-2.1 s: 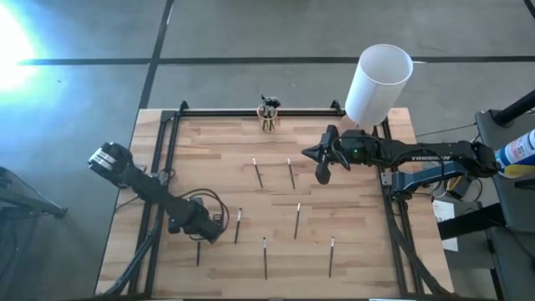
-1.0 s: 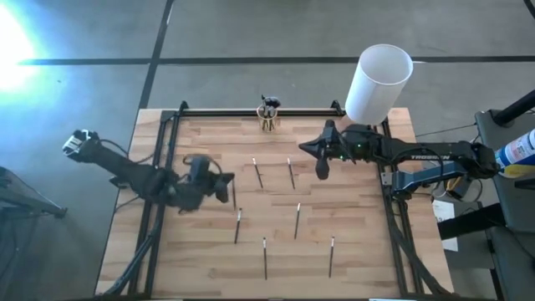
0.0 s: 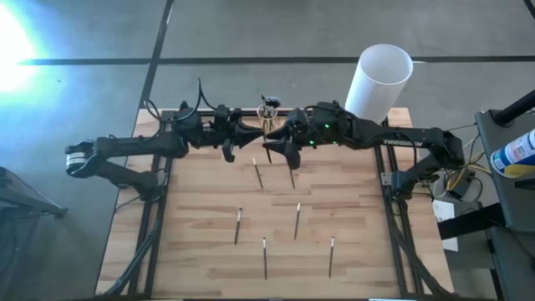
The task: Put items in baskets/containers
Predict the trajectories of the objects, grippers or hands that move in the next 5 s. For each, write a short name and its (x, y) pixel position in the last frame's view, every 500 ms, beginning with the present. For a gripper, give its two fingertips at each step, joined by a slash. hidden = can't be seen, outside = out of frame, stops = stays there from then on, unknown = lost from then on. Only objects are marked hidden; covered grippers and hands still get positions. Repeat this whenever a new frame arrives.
black makeup brush: (267, 145) (269, 138) (268, 125) (266, 112) stops
robot's left gripper: (263, 130)/(263, 130) (261, 128)/(261, 128) (249, 122)/(249, 124) (247, 127)/(247, 128) (246, 125)/(247, 126) (246, 126)/(247, 127) (245, 133)/(246, 133) (244, 140)/(244, 141) (244, 145)/(244, 145) (245, 150)/(245, 150) (245, 151)/(245, 151)
robot's right gripper: (265, 145)/(266, 138) (260, 135)/(260, 134) (267, 109)/(267, 109) (272, 94)/(272, 94) (270, 97)/(270, 97) (271, 99)/(272, 97) (281, 104)/(283, 101) (286, 151)/(286, 151) (314, 206)/(314, 205) (332, 236)/(336, 236) (330, 238)/(335, 238)

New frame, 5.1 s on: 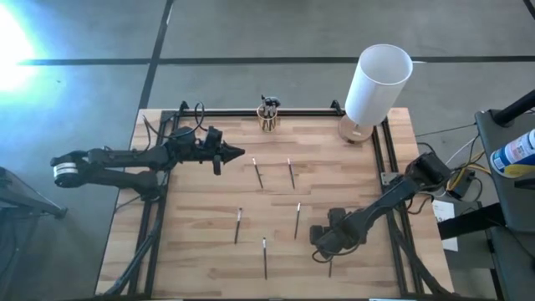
black makeup brush: (331, 257) (331, 240) (332, 223) (329, 206) (326, 192) (309, 178) (276, 176) (250, 170) (251, 150) (252, 130) (257, 124)
robot's left gripper: (245, 151)/(245, 151) (245, 151)/(245, 151) (245, 150)/(245, 150) (258, 162)/(258, 162) (283, 173)/(283, 173) (285, 171)/(285, 173) (258, 159)/(259, 165) (252, 160)/(252, 165) (249, 152)/(249, 152) (255, 115)/(255, 115) (262, 87)/(262, 87)
robot's right gripper: (329, 238)/(334, 238) (329, 239)/(329, 239) (325, 209)/(325, 209) (324, 192)/(324, 192) (327, 181)/(327, 181) (314, 165)/(314, 165) (266, 158)/(266, 158) (245, 159)/(245, 159) (257, 150)/(257, 150) (288, 140)/(288, 140) (286, 142)/(286, 142)

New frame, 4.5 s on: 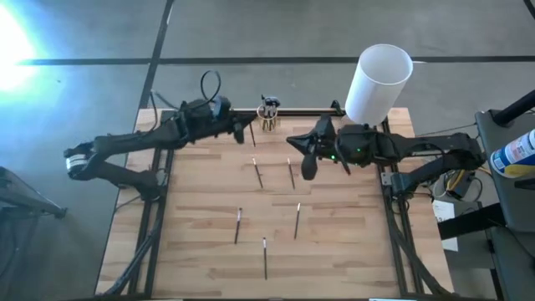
black makeup brush: (252, 130) (257, 124) (263, 118) (266, 115) stops
black makeup brush: (237, 226) (237, 226) (237, 226) (237, 226) (237, 226) (237, 226) (237, 226) (237, 226) (236, 226) (234, 225) (241, 197)
robot's left gripper: (255, 115)/(255, 115) (262, 87)/(262, 87) (267, 93)/(267, 93) (264, 97)/(266, 97) (257, 95)/(259, 96) (246, 133)/(246, 133) (236, 176)/(236, 176) (237, 201)/(240, 201) (240, 208)/(247, 209) (240, 209)/(240, 209) (243, 177)/(243, 177)
robot's right gripper: (288, 140)/(288, 140) (286, 142)/(286, 142) (286, 143)/(286, 143) (286, 143)/(286, 143) (288, 144)/(289, 144) (295, 157)/(295, 157) (303, 169)/(303, 169) (303, 170)/(303, 170) (303, 174)/(303, 174) stops

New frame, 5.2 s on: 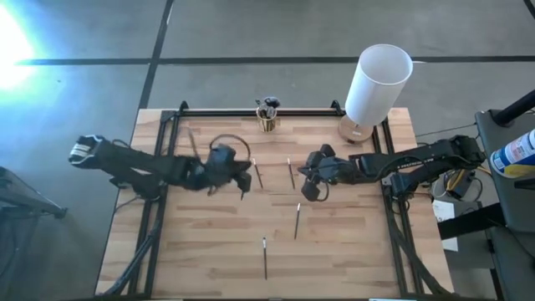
black makeup brush: (246, 181) (248, 126) (254, 104) (266, 103) (267, 112) stops
robot's left gripper: (251, 162)/(251, 162) (241, 107)/(241, 107) (257, 89)/(257, 89) (267, 88)/(267, 88) (267, 93)/(267, 94) (266, 102)/(267, 103) (259, 137)/(259, 137) (242, 172)/(242, 172) (241, 178)/(241, 178) (242, 183)/(242, 183) (241, 183)/(241, 183)
robot's right gripper: (299, 170)/(299, 170) (296, 156)/(296, 156) (298, 144)/(298, 144) (299, 143)/(299, 143) (299, 143)/(299, 143) (298, 146)/(298, 146) (301, 178)/(301, 177) (304, 202)/(304, 200) (300, 205)/(297, 200) stops

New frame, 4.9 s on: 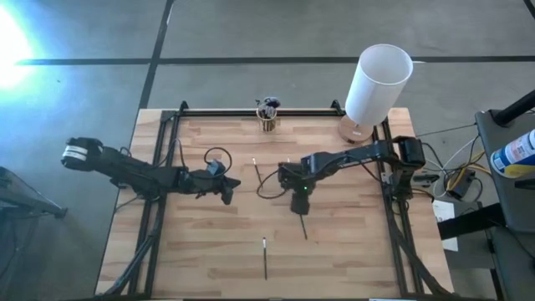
black makeup brush: (302, 222) (302, 222) (302, 222) (297, 218) (279, 203) (265, 189) (261, 182) (260, 178) (258, 174) (260, 141) (263, 103)
robot's left gripper: (241, 183)/(241, 183) (240, 184)/(240, 184) (240, 186)/(240, 186) (241, 187)/(241, 187) (249, 181)/(250, 183) (253, 177)/(253, 179) (254, 168)/(254, 170) (260, 164)/(259, 167) (262, 161)/(262, 162) (262, 131)/(262, 131) (265, 92)/(265, 92)
robot's right gripper: (296, 203)/(297, 198) (297, 200)/(300, 198) (296, 205)/(299, 204) (294, 204)/(294, 203) (271, 189)/(271, 189) (263, 168)/(263, 168) (260, 162)/(260, 162) (259, 157)/(259, 157) (260, 156)/(260, 156) (275, 145)/(277, 144) (278, 144)/(278, 144)

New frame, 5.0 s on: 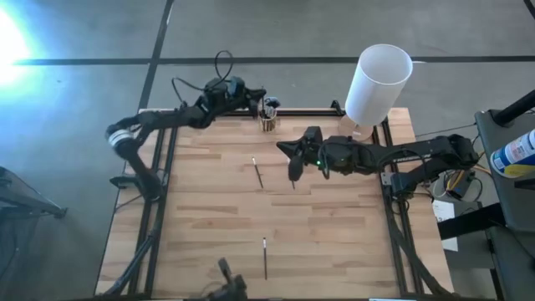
black makeup brush: (263, 103) (265, 109) (267, 114) stops
robot's left gripper: (265, 92)/(265, 92) (269, 96)/(269, 96) (268, 101)/(269, 102) (261, 100)/(262, 102) (243, 132)/(243, 132) (231, 145)/(231, 145) (225, 154)/(225, 154) stops
robot's right gripper: (278, 144)/(278, 144) (279, 142)/(279, 142) (279, 143)/(279, 143) (283, 147)/(283, 147) (309, 161)/(309, 161) (309, 168)/(309, 168) (297, 188)/(300, 187) (291, 165)/(297, 164) (287, 159)/(291, 158) (287, 161)/(288, 161) (282, 152)/(282, 152)

